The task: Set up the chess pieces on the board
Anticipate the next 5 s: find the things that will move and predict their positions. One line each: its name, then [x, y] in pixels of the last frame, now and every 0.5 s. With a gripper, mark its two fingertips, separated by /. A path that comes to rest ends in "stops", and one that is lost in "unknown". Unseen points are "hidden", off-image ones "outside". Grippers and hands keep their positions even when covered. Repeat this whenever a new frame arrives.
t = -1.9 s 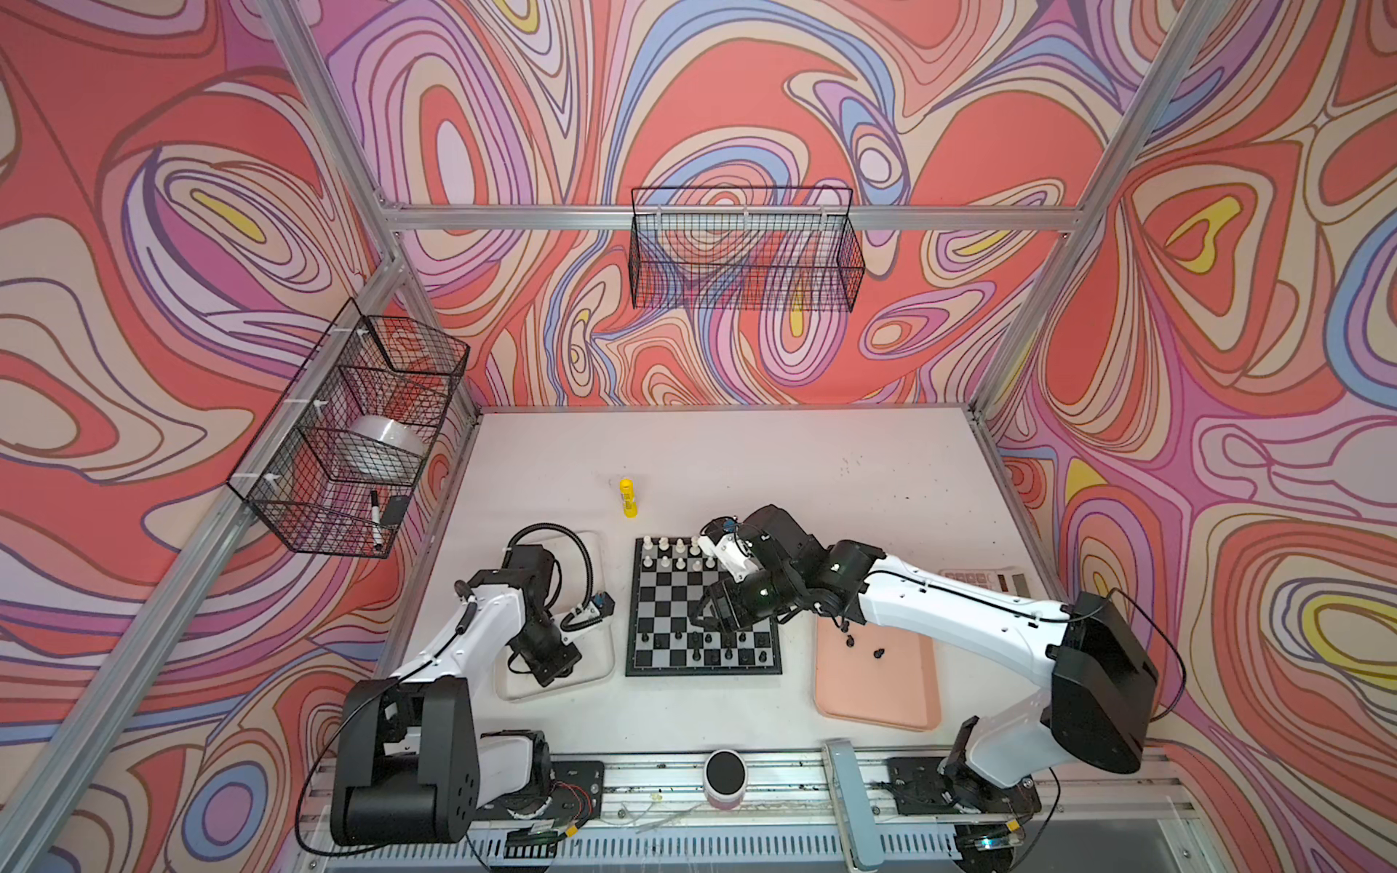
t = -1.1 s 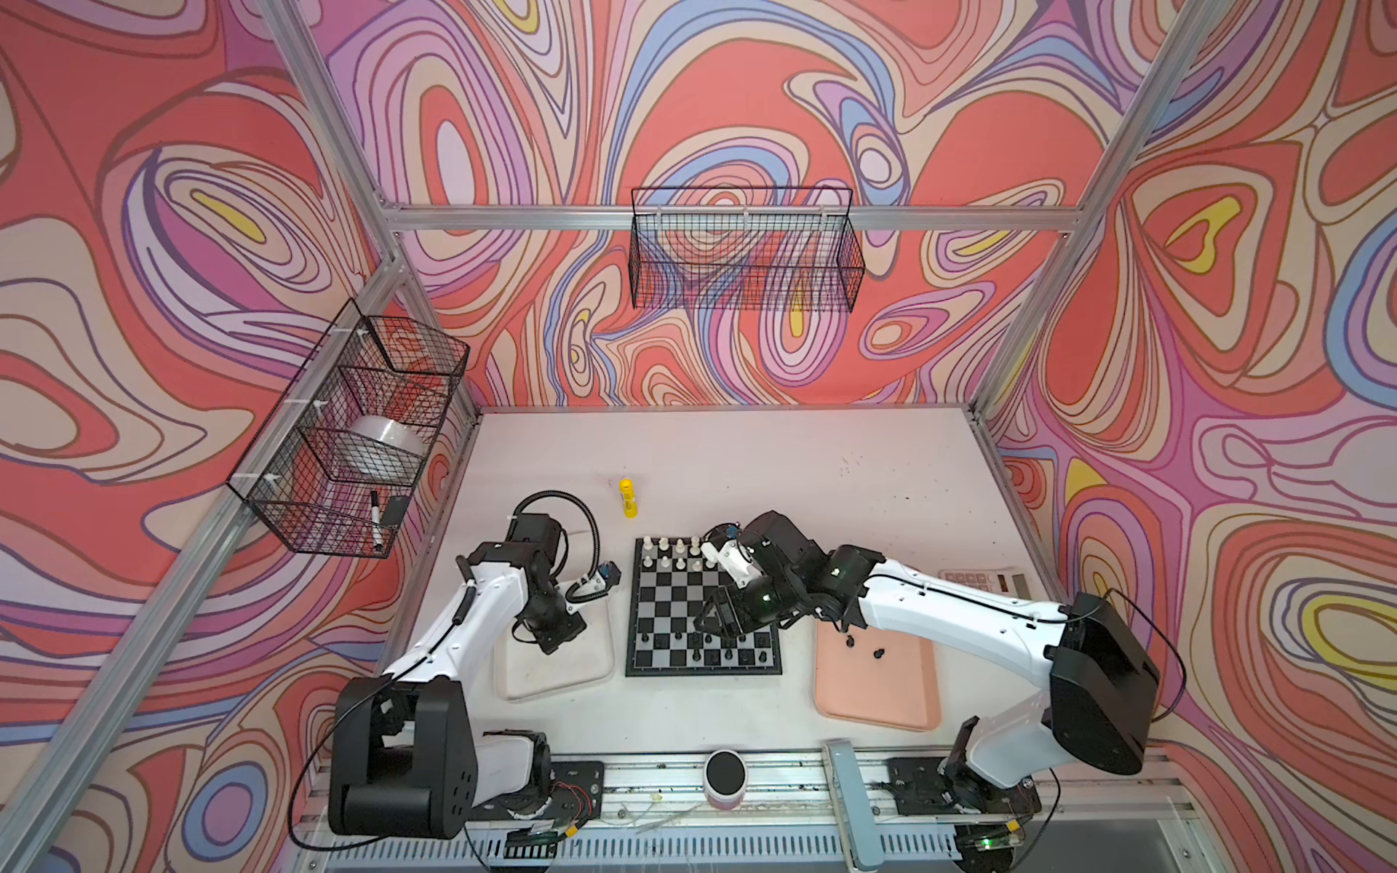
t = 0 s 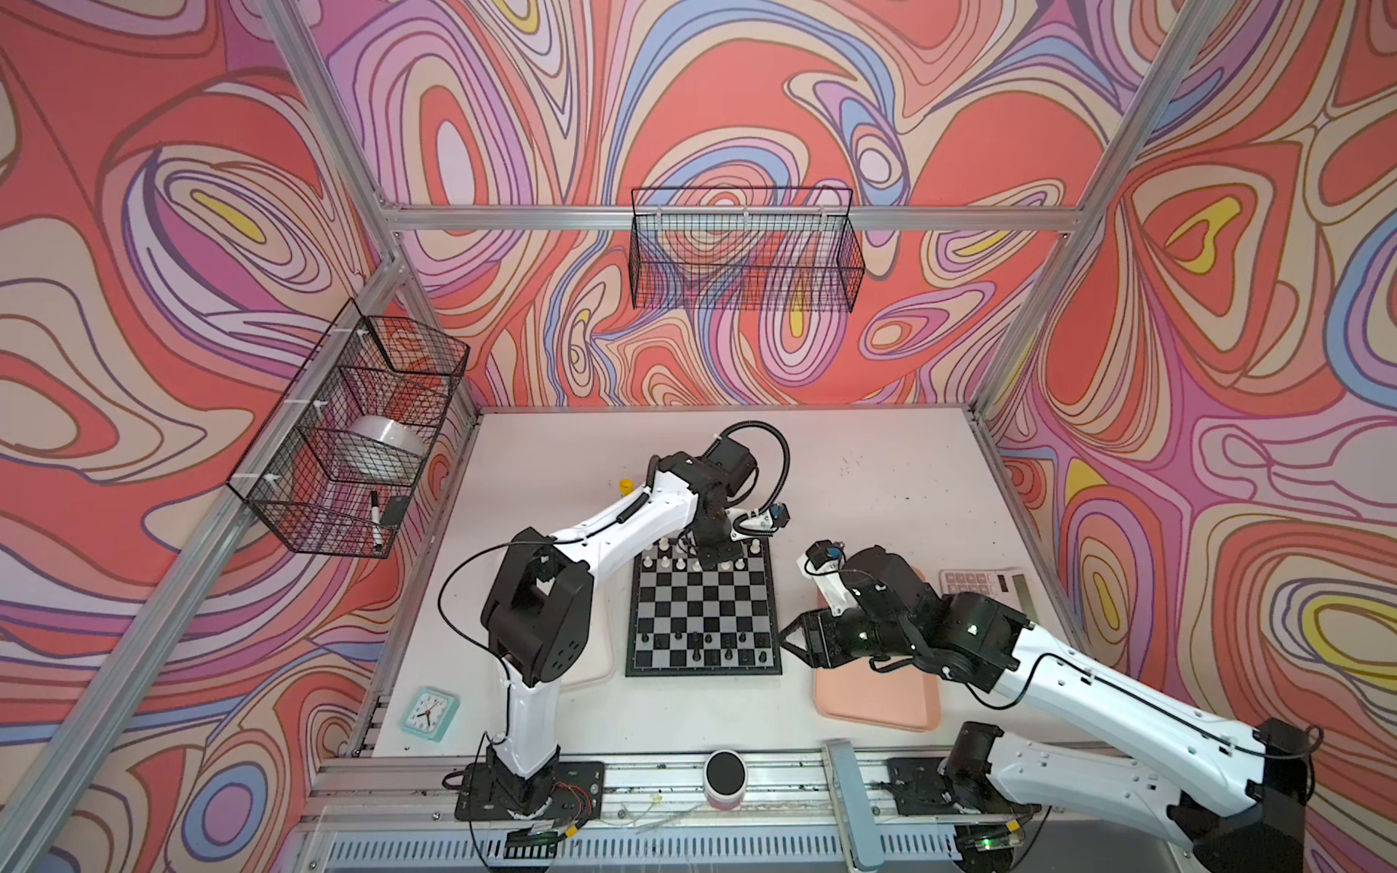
robot's left gripper: [727, 554]/[729, 558] [750, 552]/[751, 556] [756, 555]/[757, 559] stops

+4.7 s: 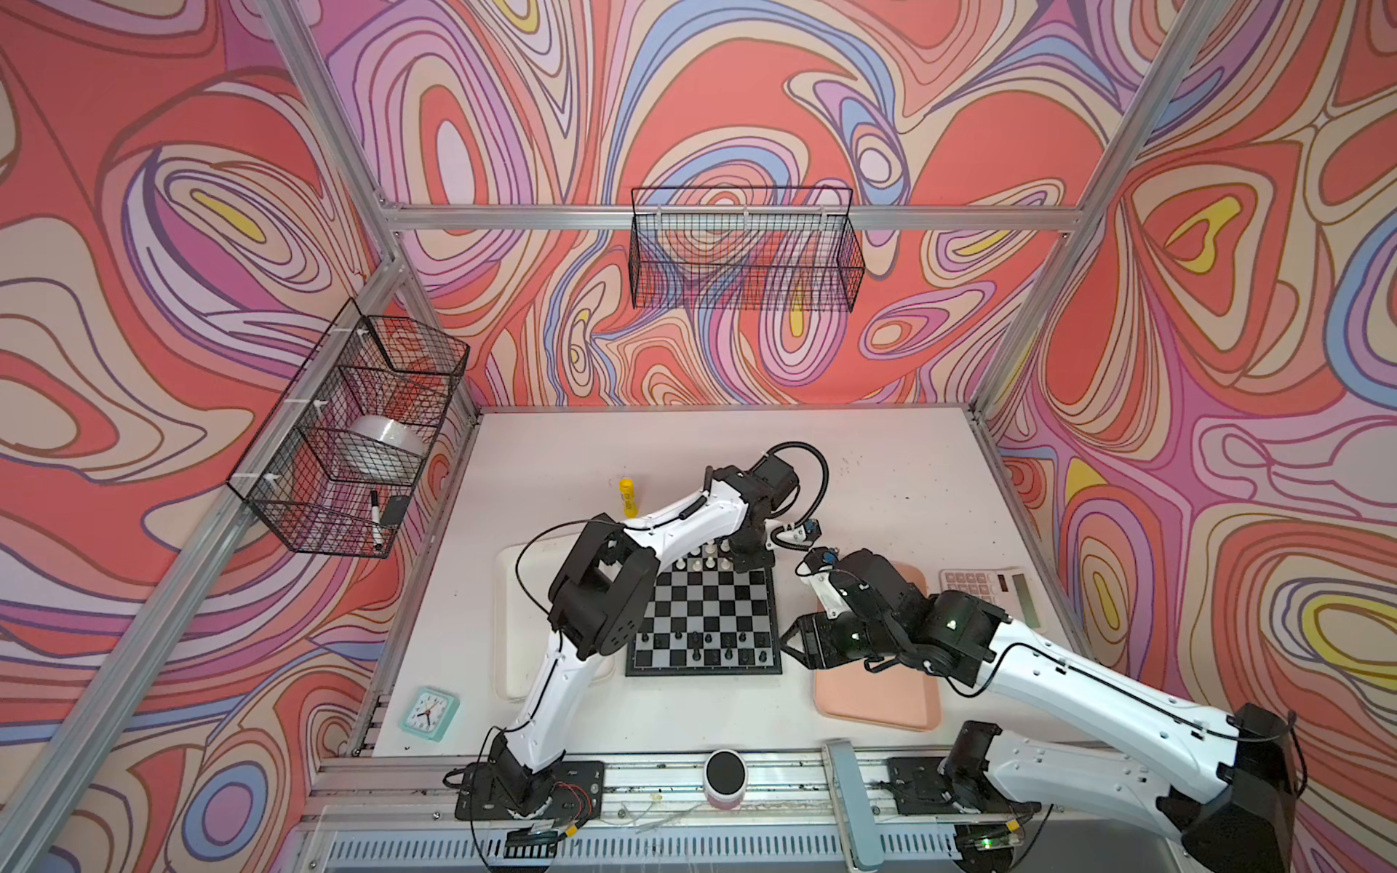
robot's left gripper: [756, 558]/[758, 566] [756, 556]/[758, 567] [756, 556]/[759, 568] [756, 556]/[759, 568] [756, 555]/[759, 567] [758, 551]/[761, 564] [743, 542]/[747, 556] [666, 551]/[674, 566] [652, 568]/[665, 588] [662, 556]/[677, 578] [668, 548]/[683, 570]
robot's right gripper: [781, 644]/[805, 638] [781, 644]/[804, 638] [781, 644]/[805, 638] [789, 634]/[813, 628] [793, 635]/[817, 628] [795, 635]/[819, 629] [835, 628]/[865, 626] [852, 626]/[884, 628] [849, 650]/[878, 652] [861, 650]/[890, 653] [877, 644]/[904, 654]

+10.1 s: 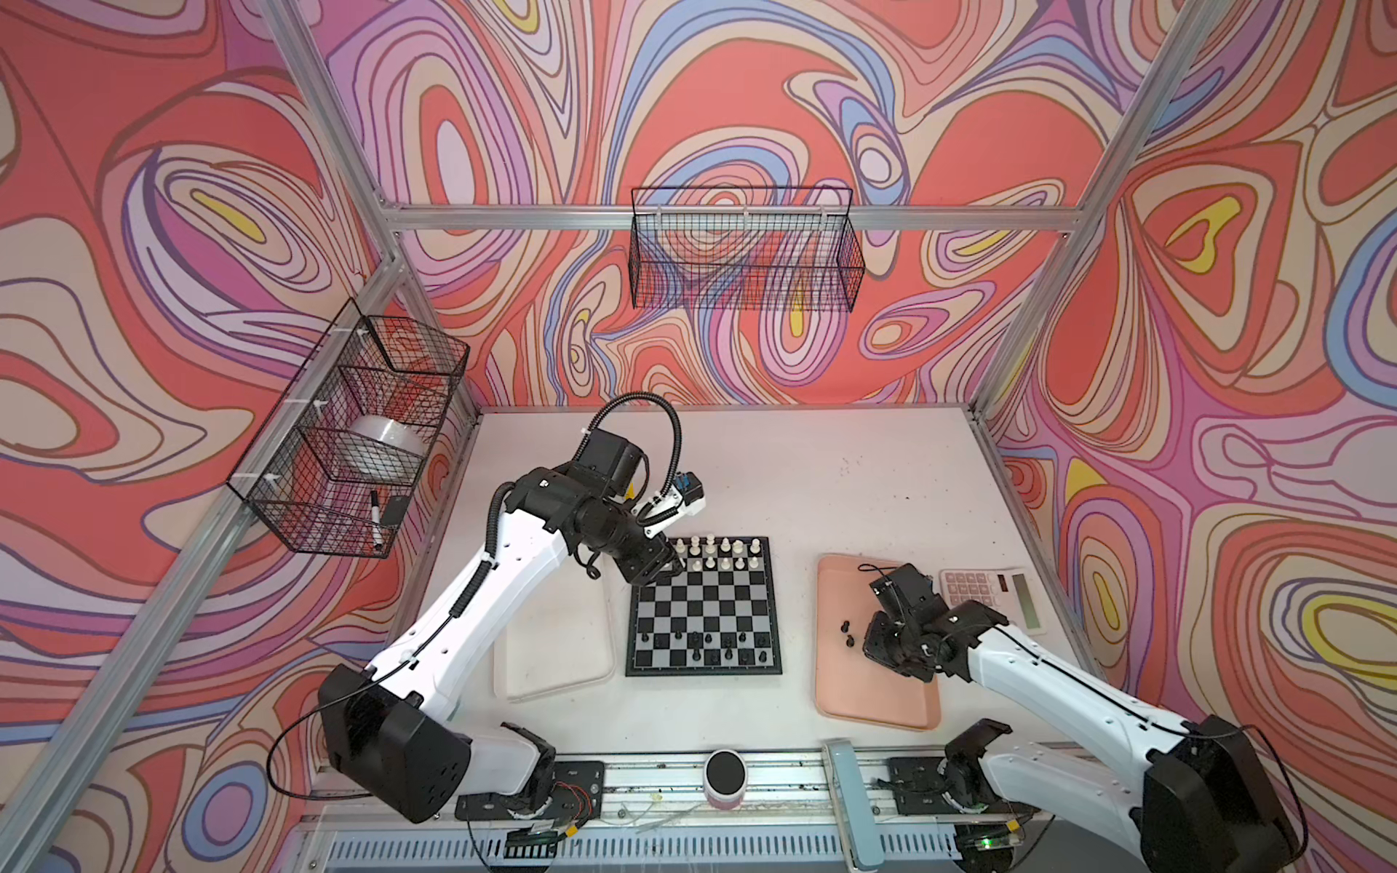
robot's left gripper: [665, 549]/[679, 571] [664, 549]/[678, 571] [656, 547]/[672, 569] [633, 536]/[653, 555] [628, 530]/[648, 548] [606, 522]/[629, 537] [589, 524]/[614, 538] [575, 548]/[599, 562] [575, 562]/[595, 577] stops
robot's right gripper: [877, 650]/[880, 651] [876, 640]/[879, 642] [872, 619]/[875, 620] [859, 598]/[861, 599] [819, 582]/[822, 583] [754, 585]/[757, 585] [704, 612]/[707, 611] [685, 636]/[688, 636] [677, 644]/[680, 643] [674, 650]/[677, 649] [670, 653]/[673, 652]

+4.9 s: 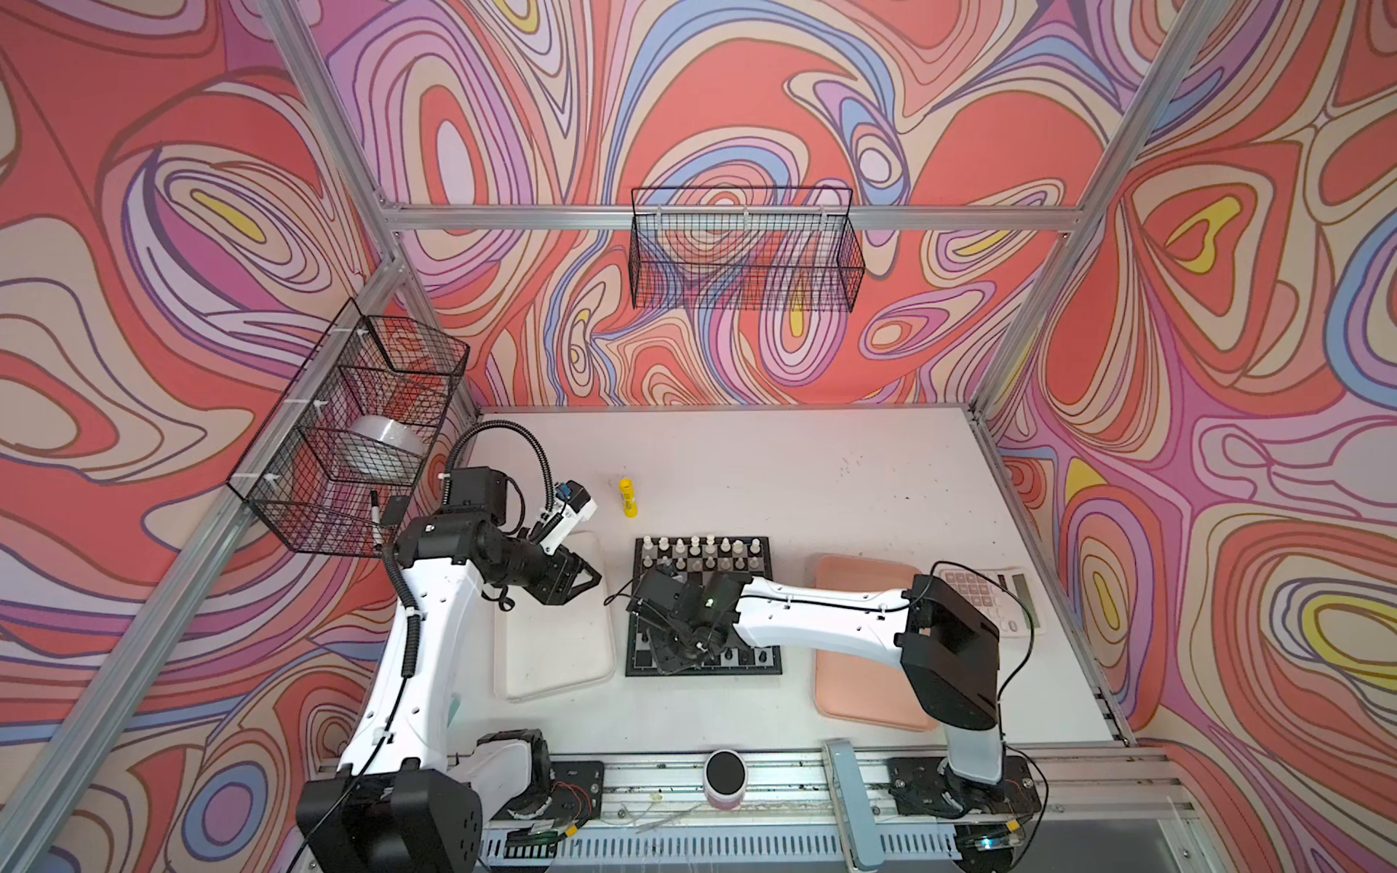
robot's left gripper: [578, 565]/[598, 579] [578, 565]/[598, 579] [577, 565]/[598, 579] [577, 565]/[598, 579] [577, 565]/[598, 579] [578, 558]/[598, 572] [612, 548]/[628, 566] [641, 542]/[655, 562] [656, 541]/[669, 561] stops
robot's right gripper: [670, 653]/[673, 652] [670, 654]/[673, 653] [672, 655]/[677, 654] [671, 656]/[681, 653] [666, 651]/[679, 647] [703, 598]/[715, 596] [836, 595]/[847, 598] [849, 628]/[861, 633] [850, 640]/[862, 644] stops

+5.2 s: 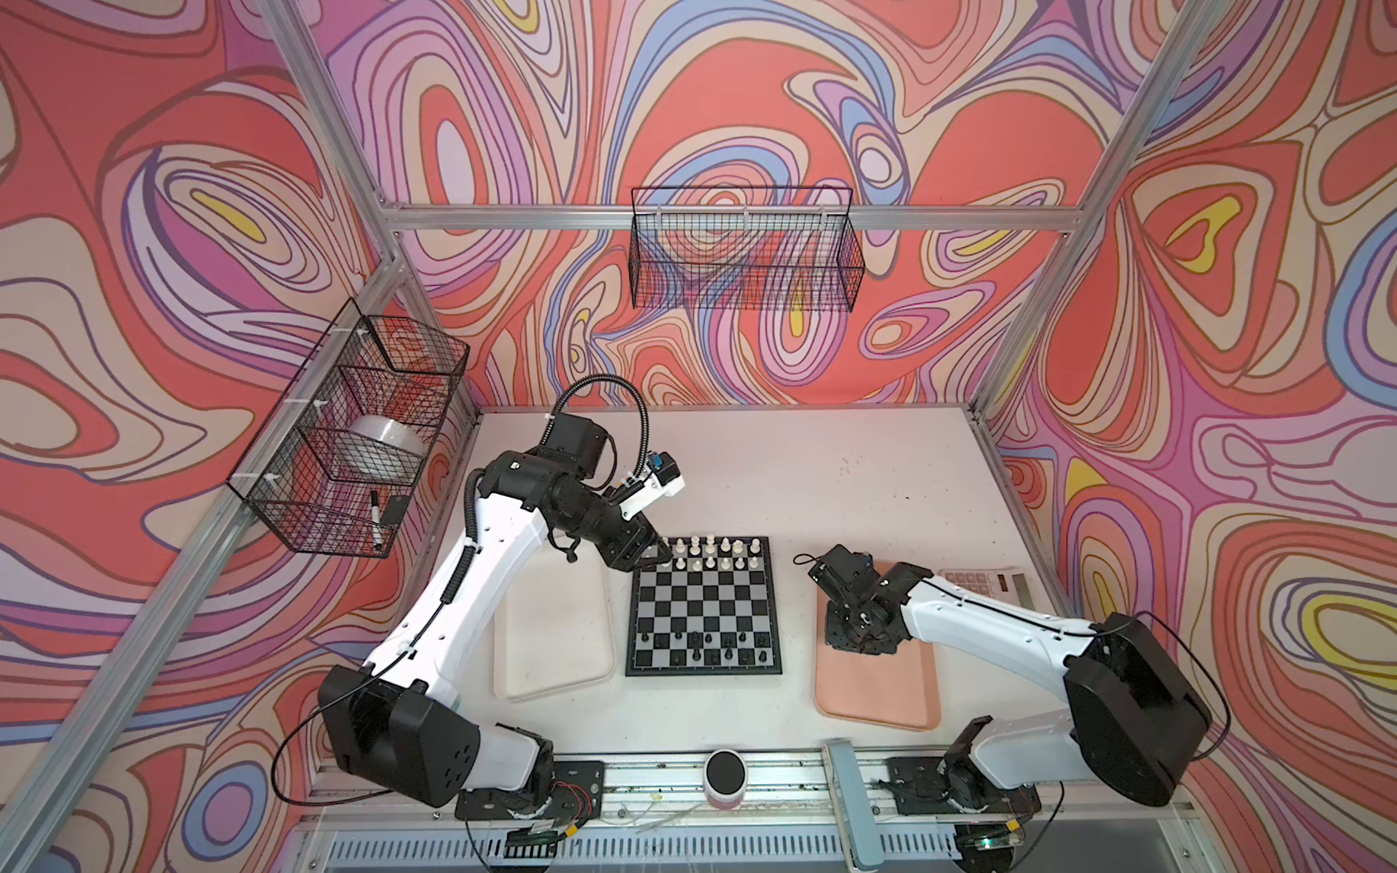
robot's left gripper: [655, 538]/[670, 557] [654, 537]/[668, 557] [653, 537]/[668, 557] [646, 548]/[661, 568] [639, 554]/[655, 575] [633, 553]/[650, 572] [608, 542]/[628, 559] [584, 553]/[605, 568] [576, 573]/[597, 586] stops
robot's right gripper: [844, 637]/[853, 639] [845, 636]/[848, 636] [846, 636]/[846, 636] [849, 635]/[849, 635] [844, 627]/[844, 627] [827, 615]/[827, 615] [765, 598]/[765, 598] [698, 619]/[698, 619] [674, 627]/[674, 627] [661, 642]/[661, 642] [657, 649]/[657, 649]

